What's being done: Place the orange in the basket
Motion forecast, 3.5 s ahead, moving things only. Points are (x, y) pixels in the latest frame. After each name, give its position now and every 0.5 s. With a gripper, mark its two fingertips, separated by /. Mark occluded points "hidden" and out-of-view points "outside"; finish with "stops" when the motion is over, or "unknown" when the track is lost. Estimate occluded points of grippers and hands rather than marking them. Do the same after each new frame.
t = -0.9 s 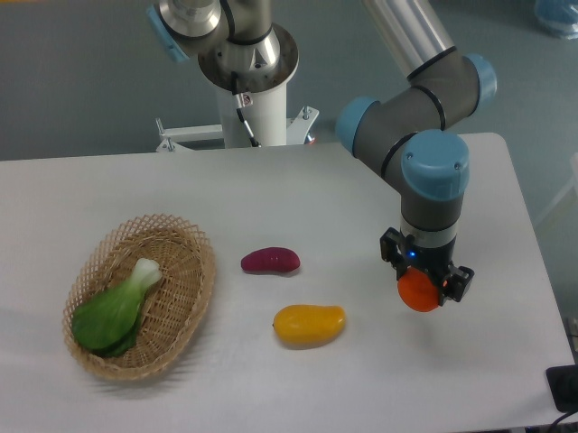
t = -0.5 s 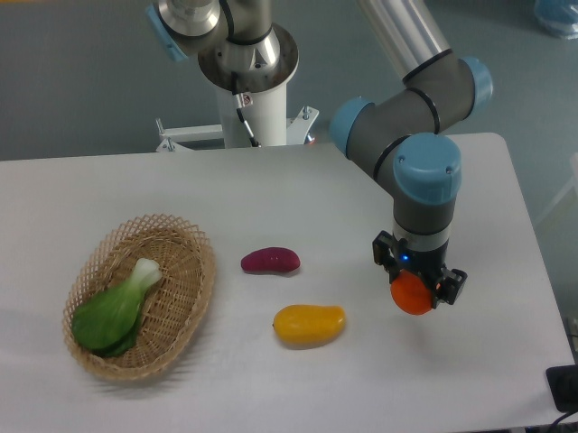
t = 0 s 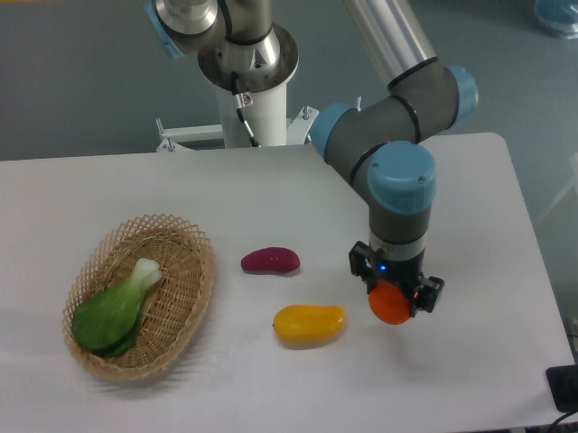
orange: (392, 301) (338, 315) (281, 327) (227, 325) (178, 315) (147, 335) (130, 345) (126, 347)
gripper: (412, 308)/(381, 292) (350, 327)/(321, 311) (299, 336)/(271, 319) (241, 334)/(216, 315) (189, 324)/(167, 305) (173, 325)/(140, 294) (162, 333)/(126, 302) (292, 341)/(248, 316)

